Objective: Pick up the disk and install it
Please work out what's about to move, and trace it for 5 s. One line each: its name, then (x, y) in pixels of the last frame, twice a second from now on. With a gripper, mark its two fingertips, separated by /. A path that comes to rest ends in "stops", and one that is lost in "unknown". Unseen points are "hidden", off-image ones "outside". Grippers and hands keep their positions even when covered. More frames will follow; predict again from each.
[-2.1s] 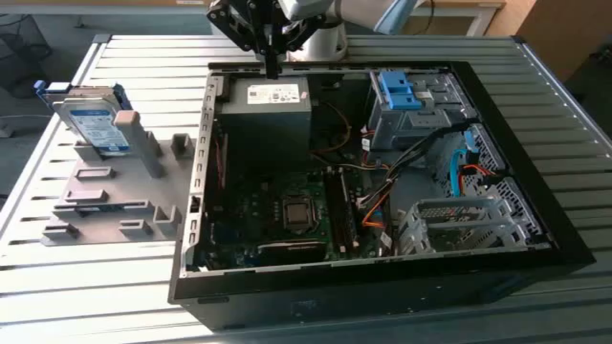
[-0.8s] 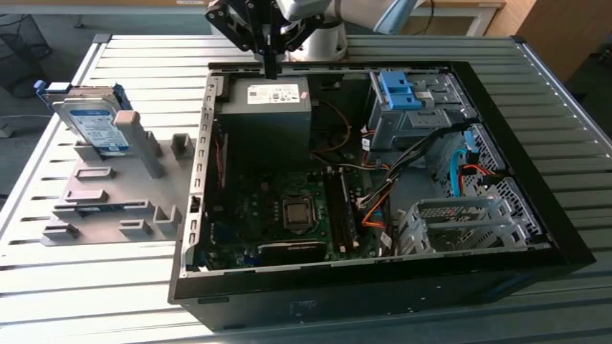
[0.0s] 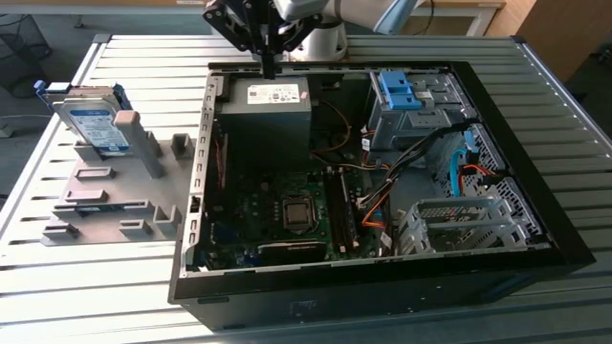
gripper: (270, 76)/(270, 76) (269, 76)/(268, 76) (267, 76)/(266, 76) (265, 76)/(265, 76) (263, 76)/(263, 76) (261, 76)/(261, 76) (259, 76)/(258, 76) (256, 76)/(256, 76) (255, 76)/(254, 76) stops

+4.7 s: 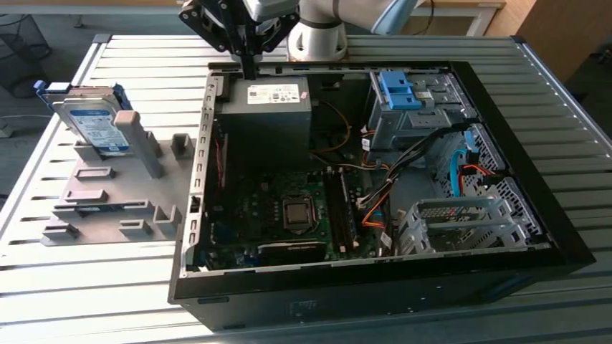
gripper: (252, 76)/(251, 76) (250, 77)/(249, 77) (248, 77)/(247, 77) (246, 77)/(246, 77) (245, 77)/(244, 77) (242, 77)/(242, 77) (240, 77)/(239, 77) (238, 77)/(237, 77) stops

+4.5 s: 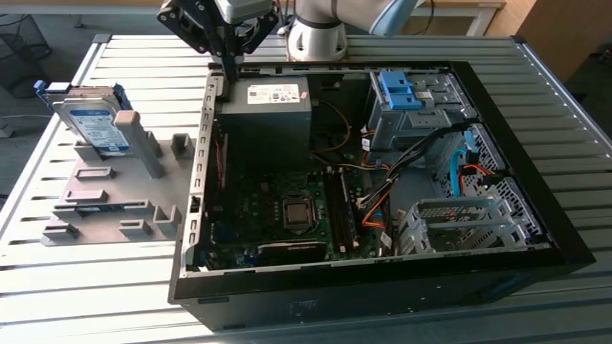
gripper: (235, 78)/(234, 78) (233, 78)/(233, 78) (232, 78)/(231, 78) (230, 78)/(230, 78) (229, 78)/(228, 78) (227, 79)/(227, 79) (225, 79)/(225, 79) stops

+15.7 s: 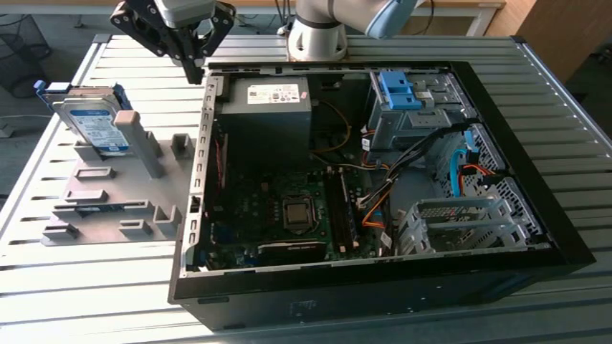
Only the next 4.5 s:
gripper: (198, 80)/(198, 80) (197, 81)/(196, 81) (195, 81)/(195, 81) (194, 81)/(193, 81) (192, 81)/(192, 81) (191, 81)/(190, 81) (189, 81)/(189, 81) stops

